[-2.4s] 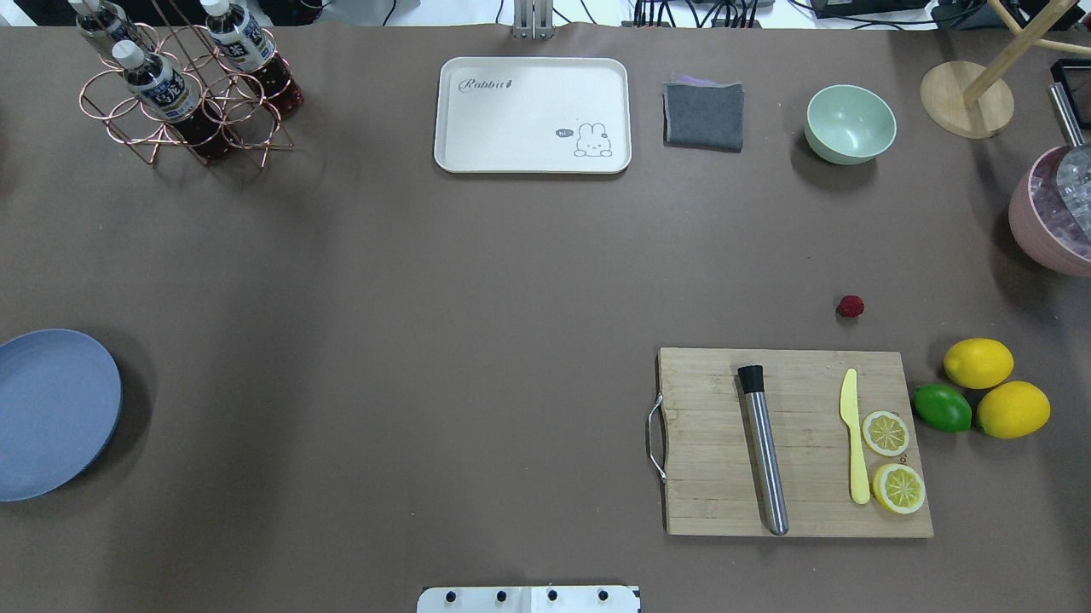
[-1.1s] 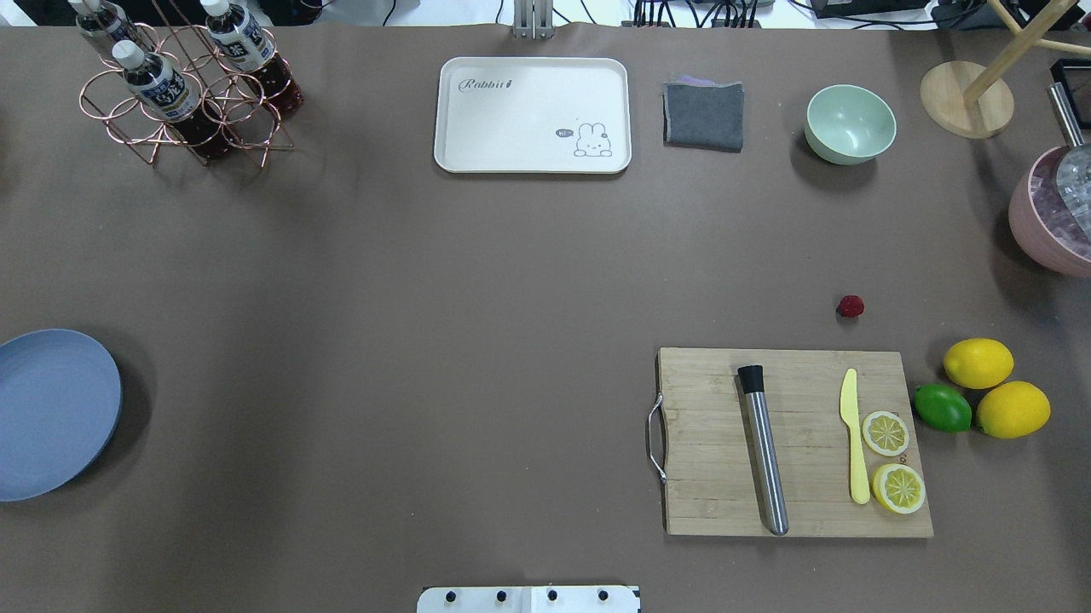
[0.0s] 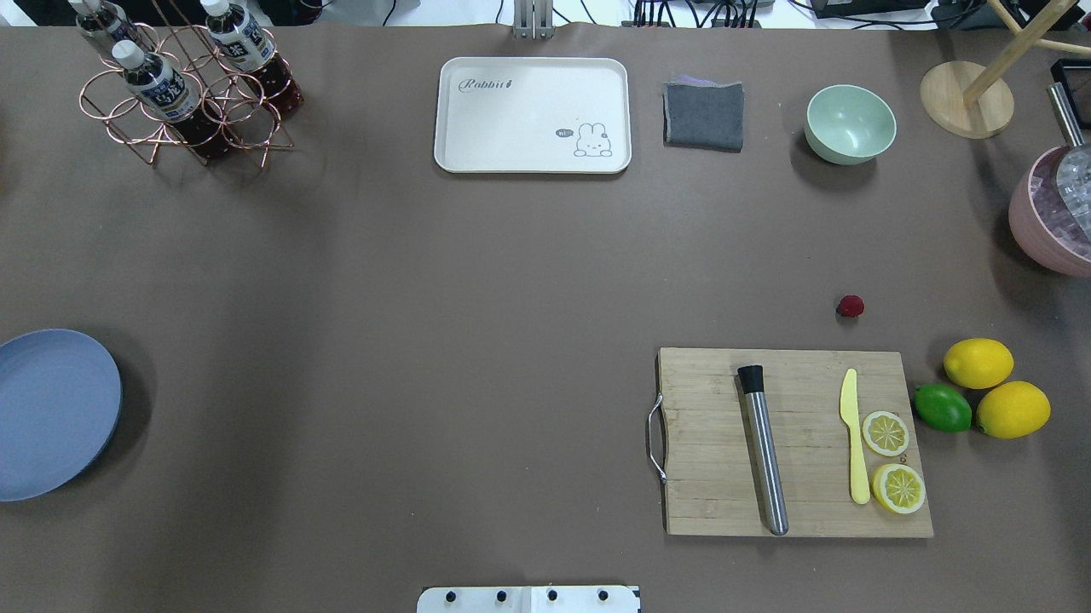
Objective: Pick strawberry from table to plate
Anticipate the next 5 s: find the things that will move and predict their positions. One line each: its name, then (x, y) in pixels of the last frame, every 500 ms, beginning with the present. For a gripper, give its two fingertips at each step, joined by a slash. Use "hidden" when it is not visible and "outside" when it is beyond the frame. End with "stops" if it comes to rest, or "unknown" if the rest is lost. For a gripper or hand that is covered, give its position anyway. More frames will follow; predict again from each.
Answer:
blue plate: (32, 415) (32, 415) (32, 415) (32, 415) (32, 415) (32, 415) (32, 415) (32, 415) (56, 410) (144, 359) (298, 295)
robot's left gripper: outside outside outside outside outside outside outside outside outside (77, 340)/(79, 340) (219, 295)/(221, 294)
robot's right gripper: outside outside outside outside outside outside outside outside outside outside (1048, 254)/outside

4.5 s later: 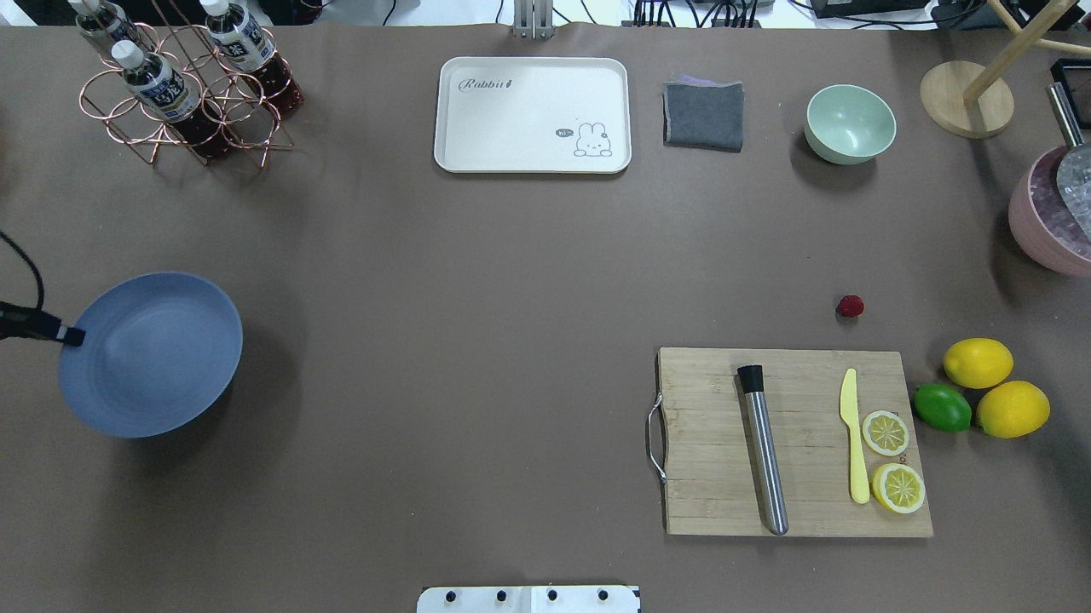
blue plate: (150, 354) (305, 297) (452, 321) (524, 354) (551, 363) stops
red strawberry: (851, 306) (851, 306) (851, 306) (851, 306) (851, 306) (851, 306) (851, 306) (851, 306) (764, 321) (631, 343) (545, 377)
robot's left gripper: (84, 336)/(87, 336) (227, 294)/(229, 293) (379, 316)/(381, 315) (443, 357)/(446, 357) (472, 368)/(483, 365) (454, 367)/(509, 355) (456, 364)/(512, 350) (456, 363)/(512, 349) (427, 327)/(483, 311) (291, 268)/(349, 262) (225, 253)/(282, 249)
robot's right gripper: outside (1042, 252)/outside (967, 238)/(1028, 229) (943, 240)/(1004, 231) (913, 255)/(973, 247) (851, 278)/(909, 269) (827, 301)/(880, 290) (829, 312)/(861, 305) (796, 295)/(816, 293) (628, 333)/(649, 336) (518, 383)/(539, 388)

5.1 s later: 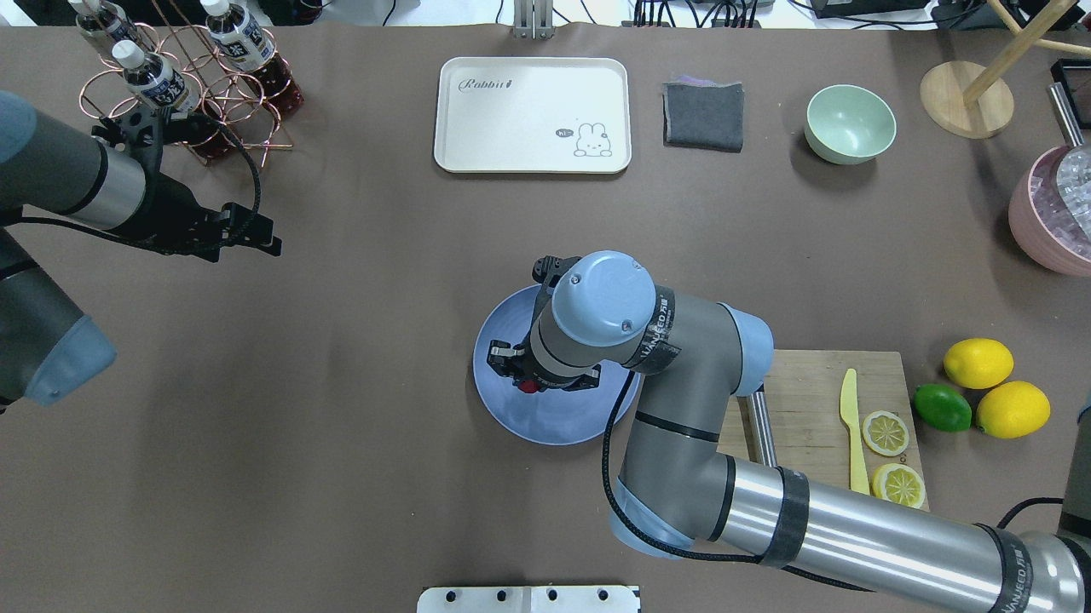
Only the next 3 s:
robot's left gripper: (219, 256)/(276, 251) (207, 259)/(265, 254) (154, 215)/(211, 210) outside/(28, 154) outside outside outside
robot's right gripper: (514, 381)/(536, 386) (510, 368)/(545, 376) (573, 299)/(642, 317) (812, 198)/(881, 202) outside outside outside

